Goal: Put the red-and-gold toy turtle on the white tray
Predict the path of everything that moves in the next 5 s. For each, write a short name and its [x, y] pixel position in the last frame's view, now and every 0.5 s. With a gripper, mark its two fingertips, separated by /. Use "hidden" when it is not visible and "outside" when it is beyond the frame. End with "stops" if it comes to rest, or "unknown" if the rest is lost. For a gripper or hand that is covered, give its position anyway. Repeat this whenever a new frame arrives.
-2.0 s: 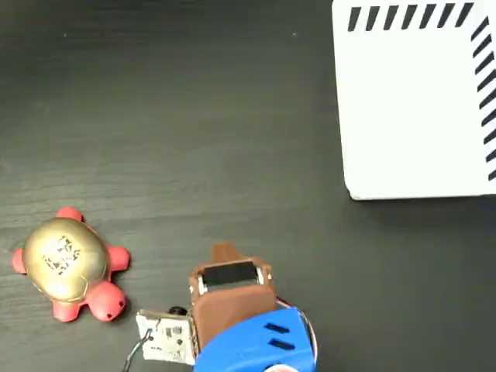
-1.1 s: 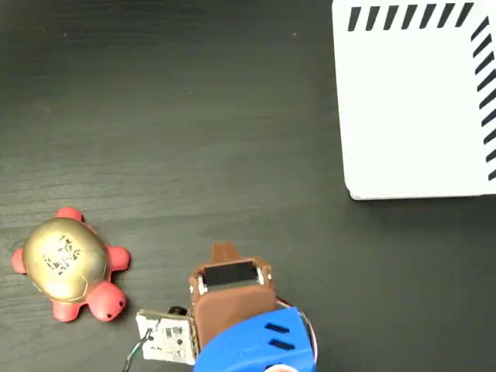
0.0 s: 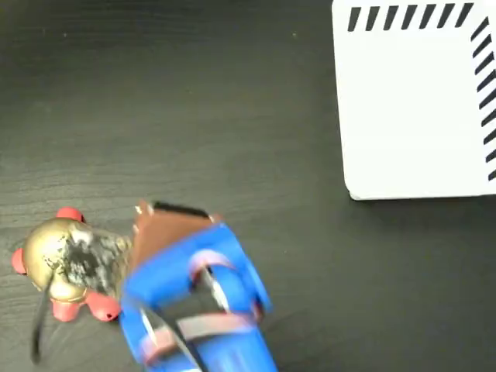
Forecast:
brown robot gripper: [177, 229]/[173, 232] [115, 234]/[110, 238] [64, 248]/[59, 253] [49, 251]/[43, 257] [50, 255]/[40, 266] [74, 232]/[45, 271] [97, 217]/[46, 278] [92, 215]/[44, 286] [90, 213]/[42, 292] [93, 209]/[45, 294] [100, 210]/[50, 293]

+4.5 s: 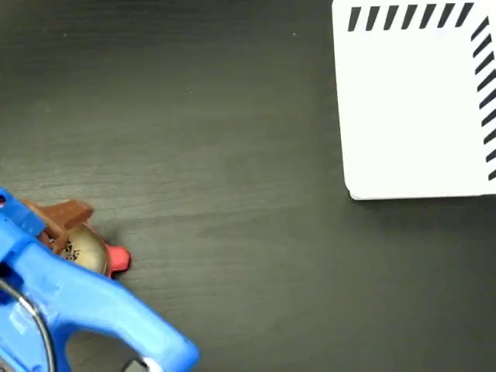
red-and-gold toy turtle: [71, 265] [75, 263] [78, 261] [78, 261] [80, 260] [95, 216] [113, 165] [164, 107] [334, 43] [440, 46] [432, 65]
brown robot gripper: [93, 209]/[44, 295] [100, 210]/[50, 293] [107, 210]/[55, 291] [107, 224]/[57, 291] [104, 228]/[59, 290] [110, 181]/[81, 248] [118, 126]/[106, 200] [161, 66]/[162, 144] [337, 8]/[326, 82] [450, 11]/[425, 84] [443, 28]/[418, 100]

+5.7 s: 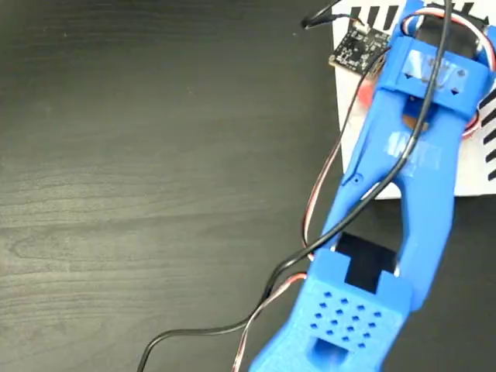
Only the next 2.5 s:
brown robot gripper: [432, 53]/[408, 122] [442, 35]/[413, 114] [414, 17]/[394, 68] [303, 50]/[296, 70] [217, 164]/[216, 170] [219, 231]/[217, 236]

